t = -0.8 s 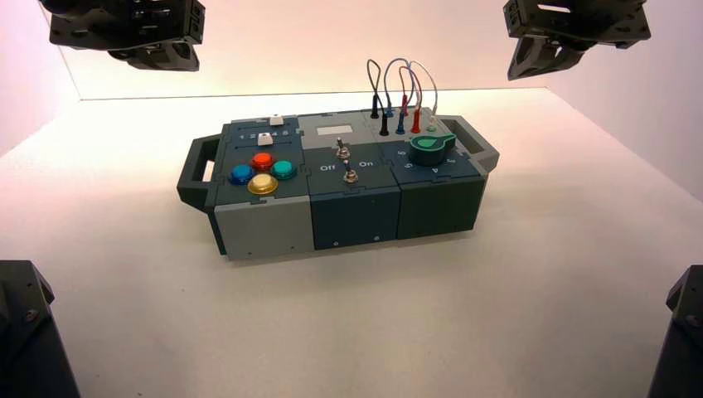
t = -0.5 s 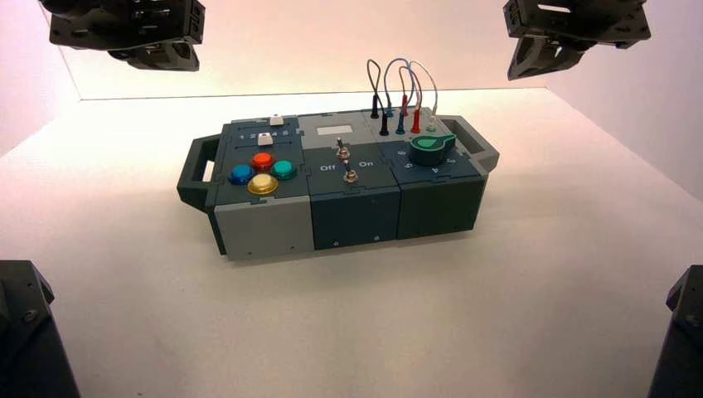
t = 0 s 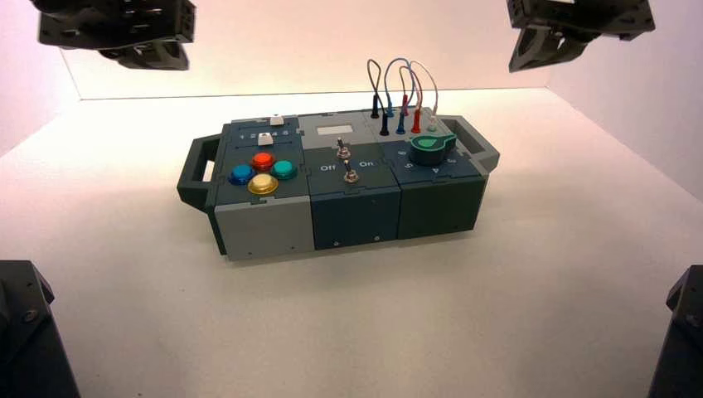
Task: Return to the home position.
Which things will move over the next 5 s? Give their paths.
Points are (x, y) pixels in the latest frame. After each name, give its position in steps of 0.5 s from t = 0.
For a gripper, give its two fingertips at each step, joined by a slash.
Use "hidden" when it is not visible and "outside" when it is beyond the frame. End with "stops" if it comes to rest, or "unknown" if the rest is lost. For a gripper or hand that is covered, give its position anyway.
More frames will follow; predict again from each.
left gripper: (178, 67)/(186, 67) (148, 63)/(155, 63) (118, 59)/(125, 59) (100, 20)/(108, 20) (98, 17)/(106, 17) outside outside outside outside outside outside
right gripper: (510, 70)/(515, 70) (534, 51)/(539, 51) (558, 31)/(564, 31) outside outside outside outside outside outside outside outside

